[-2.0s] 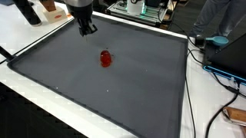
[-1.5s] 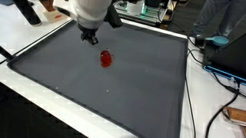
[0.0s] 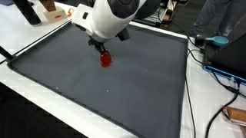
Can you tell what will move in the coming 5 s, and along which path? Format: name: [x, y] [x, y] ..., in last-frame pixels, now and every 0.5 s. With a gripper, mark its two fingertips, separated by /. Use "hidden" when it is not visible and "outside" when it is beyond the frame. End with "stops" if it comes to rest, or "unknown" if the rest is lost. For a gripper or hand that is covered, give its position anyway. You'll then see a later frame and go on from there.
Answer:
wooden skewer: [94, 46] [92, 47] [90, 48] [87, 46] [85, 44] [87, 44] [90, 43] [93, 40] [96, 39] [96, 39] [99, 40]
gripper: [92, 42]/[93, 44] [91, 43]/[92, 45] [89, 43]/[90, 46] [85, 42]/[87, 44] [84, 40]/[86, 42] [84, 39]/[87, 40] [87, 35]/[90, 37] [90, 32]/[92, 33] [92, 31]/[95, 32] stops

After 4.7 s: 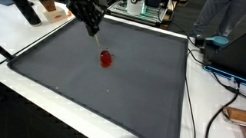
wooden skewer: [96, 39] [100, 41] [103, 43] [104, 45] [105, 48] [106, 50] [107, 51] [108, 47] [109, 45] [107, 44] [105, 42]
gripper: [92, 31]/[95, 32] [96, 33]/[98, 33] [98, 36]/[100, 36] [98, 39]/[101, 40] [99, 43]/[101, 43] [101, 45]/[103, 45] [102, 45]/[104, 46] [102, 43]/[104, 43] [103, 40]/[105, 40] [101, 39]/[103, 39] [98, 37]/[101, 37]

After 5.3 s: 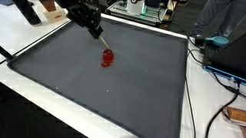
wooden skewer: [103, 41] [97, 35] [93, 32] [92, 31] [93, 31] [95, 34] [101, 35] [105, 35] [106, 37] [107, 39] [107, 42]
gripper: [97, 34]/[99, 34] [90, 25]/[93, 25] [87, 20]/[90, 20] [87, 19]/[90, 20] [87, 19]/[90, 20] [87, 24]/[90, 24] [93, 28]/[95, 27] [97, 30]/[98, 29] [98, 32]/[100, 31] [100, 36]/[101, 34] [100, 38]/[101, 37]

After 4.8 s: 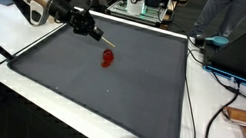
wooden skewer: [107, 41] [106, 44] [105, 46] [103, 45] [101, 41] [98, 38] [95, 35] [93, 32] [93, 31] [92, 34] [91, 36]
gripper: [100, 37]/[101, 36] [99, 39]/[100, 38] [98, 42]/[99, 41] [96, 41]/[97, 41] [93, 37]/[94, 36] [90, 30]/[91, 30] [86, 26]/[88, 27] [86, 23]/[88, 23] [85, 23]/[88, 23] [87, 26]/[89, 27] [88, 31]/[90, 33]

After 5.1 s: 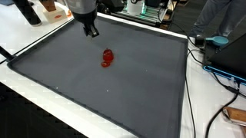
wooden skewer: [90, 36] [94, 36] [96, 39] [98, 41] [99, 45] [98, 46] [96, 47] [94, 47] [92, 46] [95, 44] [99, 42]
gripper: [89, 31]/[90, 33] [91, 29]/[92, 31] [93, 31]/[94, 34] [95, 35]/[96, 37] [96, 38]/[97, 41] [96, 40]/[97, 43] [94, 41]/[96, 43] [90, 41]/[91, 43] [90, 42]/[92, 44] [92, 38]/[94, 40] [95, 35]/[97, 36]

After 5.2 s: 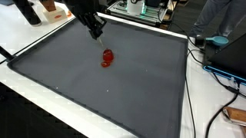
wooden skewer: [100, 41] [100, 40] [100, 40] [97, 40] [96, 41] [98, 43] [100, 44] [101, 47] [102, 50] [104, 52] [105, 52]
gripper: [96, 34]/[98, 35] [96, 33]/[98, 34] [96, 33]/[98, 34] [93, 34]/[95, 35] [89, 35]/[91, 35] [91, 38]/[93, 38] [93, 39]/[95, 39] [95, 42]/[96, 42] [94, 46]/[96, 47] [96, 48]/[97, 48] [101, 47]/[102, 48]

